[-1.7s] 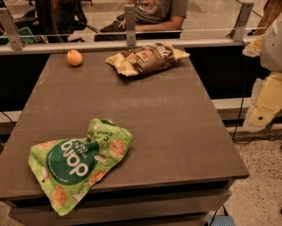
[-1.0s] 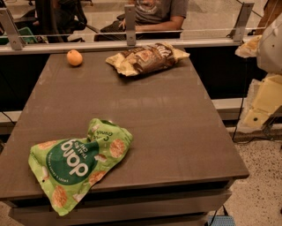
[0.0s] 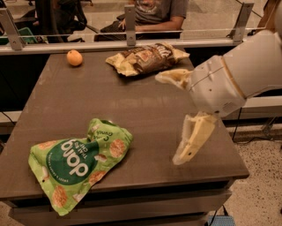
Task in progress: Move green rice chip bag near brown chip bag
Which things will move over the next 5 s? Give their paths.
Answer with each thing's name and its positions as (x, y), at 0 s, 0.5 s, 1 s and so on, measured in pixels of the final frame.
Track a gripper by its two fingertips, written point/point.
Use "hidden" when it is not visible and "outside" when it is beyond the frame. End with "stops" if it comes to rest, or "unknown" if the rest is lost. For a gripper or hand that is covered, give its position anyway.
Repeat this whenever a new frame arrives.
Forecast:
green rice chip bag: (79, 160) (79, 160) (79, 160) (79, 160) (79, 160) (79, 160) (78, 161) (76, 163) (79, 161) (91, 151) (119, 132)
robot gripper: (156, 77)/(176, 162) (153, 78)/(174, 163) (147, 75)/(166, 160) (135, 75)/(150, 156) (115, 85)/(127, 158) (100, 95)/(109, 169) (93, 108)/(96, 172) (91, 121)/(90, 173) (95, 122)/(95, 167) (105, 116)/(107, 154) (134, 99)/(134, 137)

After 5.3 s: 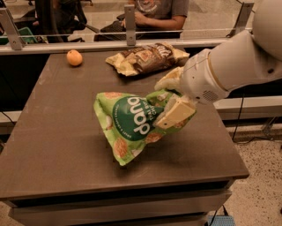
green rice chip bag: (141, 120) (148, 116) (165, 102) (175, 88) (176, 76) (173, 74) (171, 72) (170, 67) stops
robot gripper: (156, 88)/(155, 125) (162, 85)/(162, 121) (178, 75)/(177, 107) (184, 63)/(185, 91) (184, 54)/(187, 79) (181, 54)/(184, 78) (178, 54)/(182, 77) (177, 49)/(181, 73) (178, 37)/(181, 73) (180, 31)/(185, 78) (185, 29)/(189, 81)

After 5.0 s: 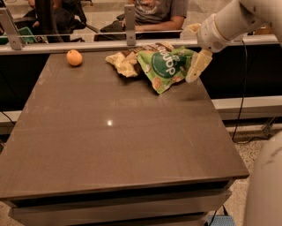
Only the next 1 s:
robot gripper: (185, 29)/(189, 81) (202, 30)/(199, 87) (226, 32)/(218, 96)

